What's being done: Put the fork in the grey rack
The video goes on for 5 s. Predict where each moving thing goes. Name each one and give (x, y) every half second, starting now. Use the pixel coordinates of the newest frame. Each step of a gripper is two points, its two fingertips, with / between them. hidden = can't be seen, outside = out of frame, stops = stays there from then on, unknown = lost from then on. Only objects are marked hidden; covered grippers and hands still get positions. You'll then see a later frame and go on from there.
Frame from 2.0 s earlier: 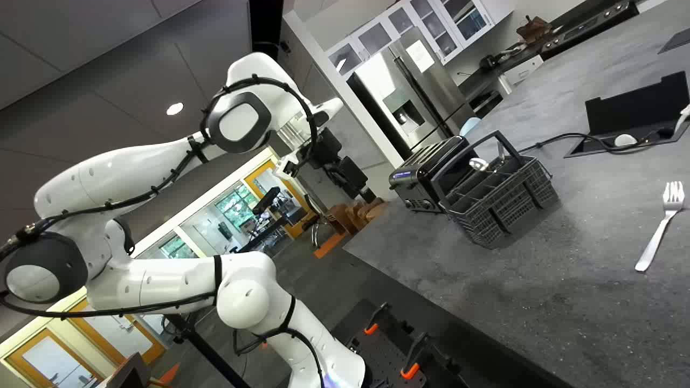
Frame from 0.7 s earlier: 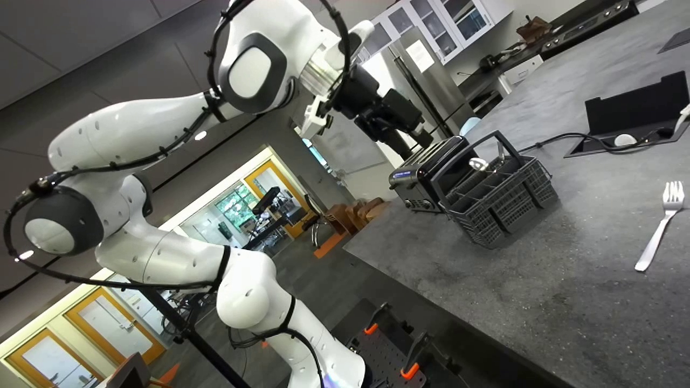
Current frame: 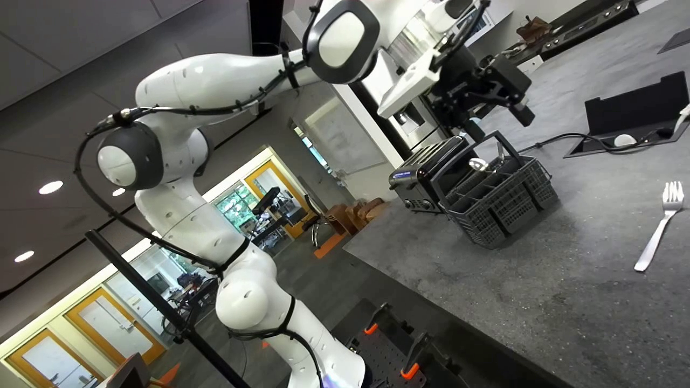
gripper: (528, 120)/(483, 137) (605, 138)/(544, 153) (611, 139)/(549, 154) (626, 171)/(563, 178) (660, 201)/(593, 203) (689, 210)/(616, 210) outside/(634, 210) outside/(633, 212) outside/(639, 220) (671, 218)/(656, 218) (665, 210)/(659, 210)

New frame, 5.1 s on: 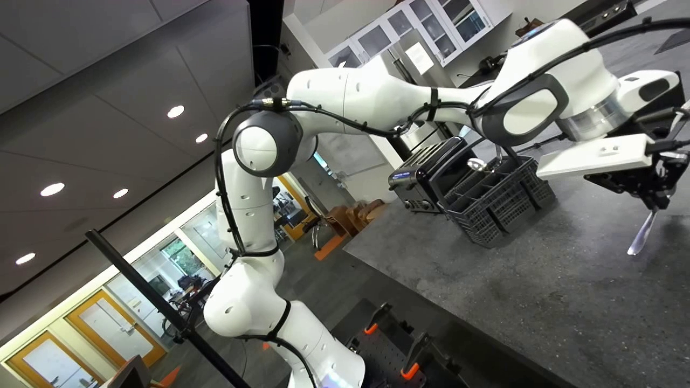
silver fork: (652, 211) (612, 159) (574, 150) (561, 158) (552, 144) (513, 132) (496, 135) (479, 138) (467, 140) (466, 140) (470, 152)
gripper: (663, 204)/(657, 204) (622, 151)/(617, 153) (563, 148)/(559, 150) (558, 152)/(554, 154) (544, 133)/(541, 136) (500, 123)/(498, 126) (450, 126)/(448, 129) (453, 130)/(451, 132) (449, 127)/(448, 129) (444, 124)/(443, 126) (451, 136)/(449, 139)

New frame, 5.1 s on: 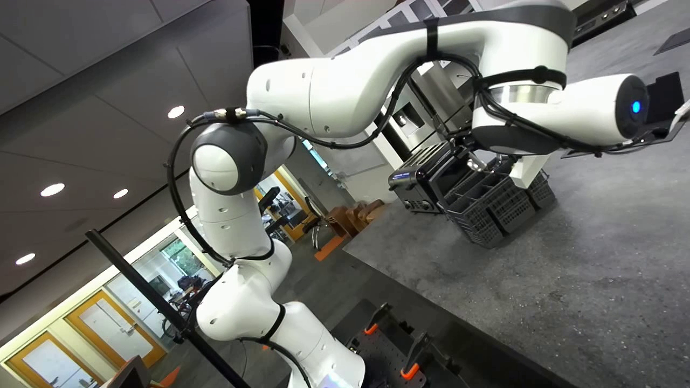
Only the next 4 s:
silver fork: (471, 154) (478, 168) (483, 175) (486, 179) (491, 182) (493, 184) stops
gripper: (452, 137)/(450, 140) (456, 148)/(455, 150) (463, 153)/(461, 155) (471, 155)/(469, 157) (482, 163)/(480, 165) (495, 163)/(487, 172) (494, 137)/(473, 163) (464, 106)/(442, 137) (448, 92)/(422, 118)

